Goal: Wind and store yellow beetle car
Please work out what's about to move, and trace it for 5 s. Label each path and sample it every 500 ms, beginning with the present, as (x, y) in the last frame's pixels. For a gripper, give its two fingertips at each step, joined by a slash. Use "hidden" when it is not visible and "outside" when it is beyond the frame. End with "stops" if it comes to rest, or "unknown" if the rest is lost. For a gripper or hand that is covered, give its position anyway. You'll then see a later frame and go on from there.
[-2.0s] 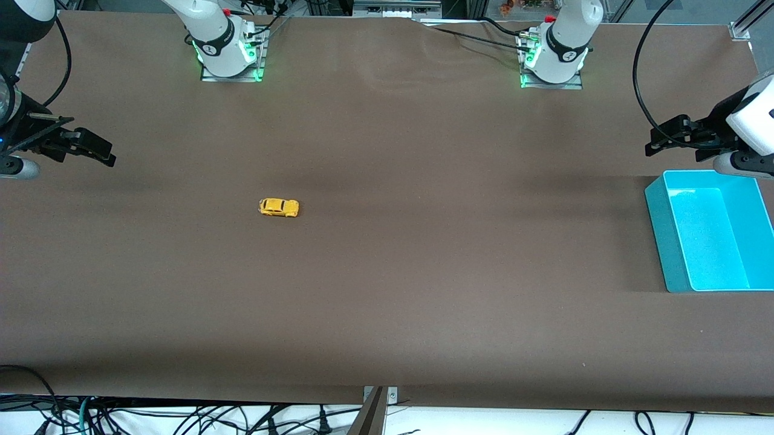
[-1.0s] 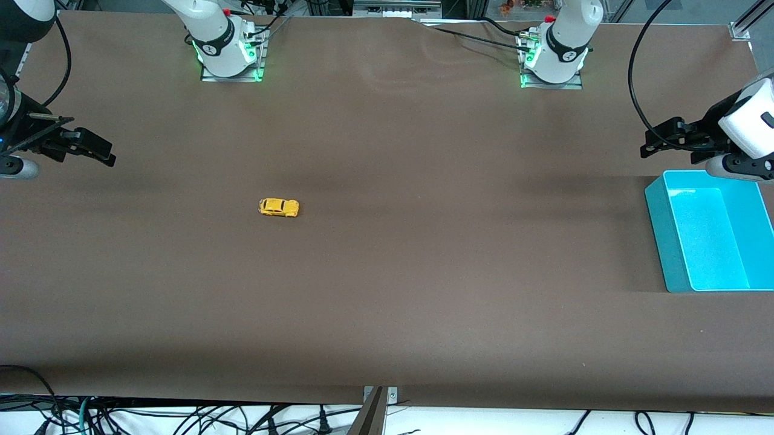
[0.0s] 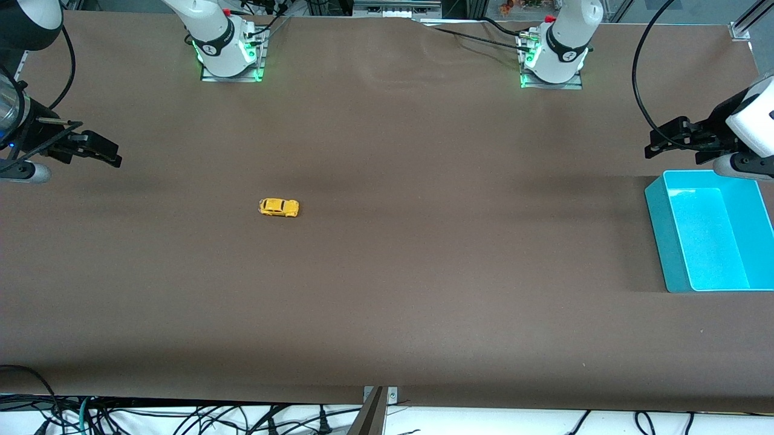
yellow beetle toy car: (279, 208) (279, 208) (279, 208) (279, 208) (279, 208) (279, 208) (279, 208) (279, 207) (278, 205) (263, 203) (239, 202)
robot's right gripper: (72, 159)/(117, 163) (79, 162)/(124, 160) (147, 182)/(184, 163) (229, 201)/(250, 171) (260, 214)/(267, 183) (272, 220)/(277, 190) (278, 219)/(282, 190) (279, 213)/(282, 193) (278, 211)/(280, 197) (263, 210)/(265, 196) (227, 209)/(229, 195)

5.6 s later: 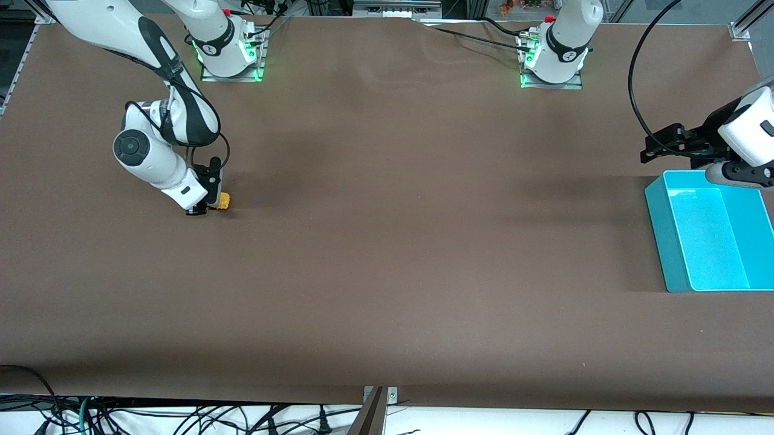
yellow beetle toy car: (212, 201) (209, 200) (243, 202) (354, 212) (520, 227) (619, 236) (631, 237) stops
robot's left gripper: (644, 157)/(690, 163) (647, 158)/(692, 163) (647, 158)/(692, 163) (644, 158)/(690, 164) (619, 155)/(661, 171) (631, 162)/(660, 194) (622, 182)/(635, 218) (625, 195)/(628, 229) (639, 206)/(635, 237) stops
robot's right gripper: (209, 208)/(211, 194) (208, 208)/(210, 190) (201, 212)/(204, 182) (181, 222)/(186, 190) (152, 220)/(171, 187) (130, 218)/(162, 191) (104, 193)/(148, 180) (97, 149)/(140, 151) (48, 143)/(91, 152) stops

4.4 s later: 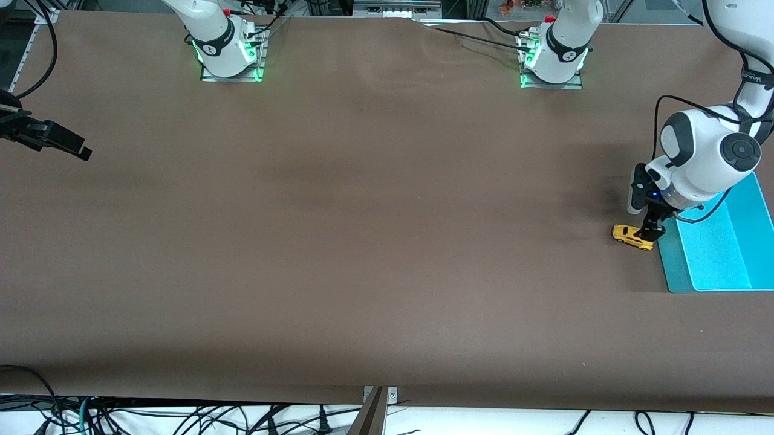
yellow beetle toy car: (633, 237) (633, 237) (633, 237) (633, 236) (633, 236) (634, 235) (648, 229) (698, 221) (717, 226) (705, 236) (700, 240)
robot's left gripper: (640, 206)/(638, 235) (637, 209)/(635, 237) (634, 215)/(632, 242) (633, 219)/(632, 241) (632, 225)/(632, 237) (634, 225)/(633, 237) (646, 221)/(645, 235) (701, 213)/(701, 227) (722, 217)/(723, 231) (704, 230)/(704, 243) (696, 232)/(697, 246)

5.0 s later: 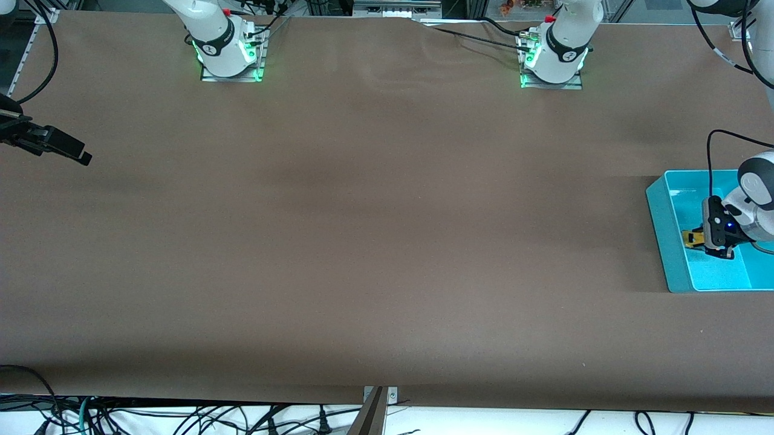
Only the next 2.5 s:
robot's left gripper: (696, 232)/(697, 246) (709, 216)/(713, 250) (698, 184)/(715, 220) (665, 161)/(703, 184) (657, 157)/(703, 167) (683, 147)/(734, 153)

